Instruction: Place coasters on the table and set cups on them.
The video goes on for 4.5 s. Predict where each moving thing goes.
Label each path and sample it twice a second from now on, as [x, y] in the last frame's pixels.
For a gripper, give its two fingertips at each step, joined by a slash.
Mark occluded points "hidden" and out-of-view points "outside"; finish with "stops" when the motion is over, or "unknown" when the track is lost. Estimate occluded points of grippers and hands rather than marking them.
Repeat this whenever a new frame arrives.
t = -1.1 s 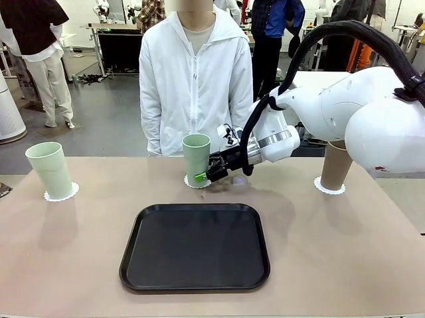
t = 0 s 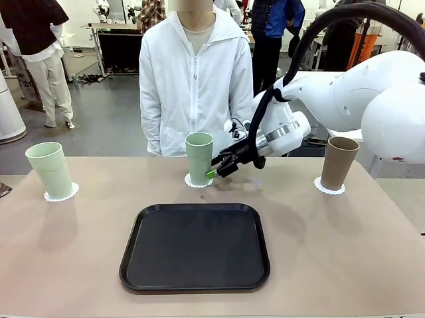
robot's right gripper: [210, 165]/[208, 176] [230, 160]/[222, 169] [270, 162]/[253, 174] [274, 144]/[254, 159] [273, 144]/[253, 158] [273, 145]/[253, 159] [301, 143]/[278, 143] [365, 157]/[361, 138] [395, 174]/[404, 152] [411, 179]/[421, 154]

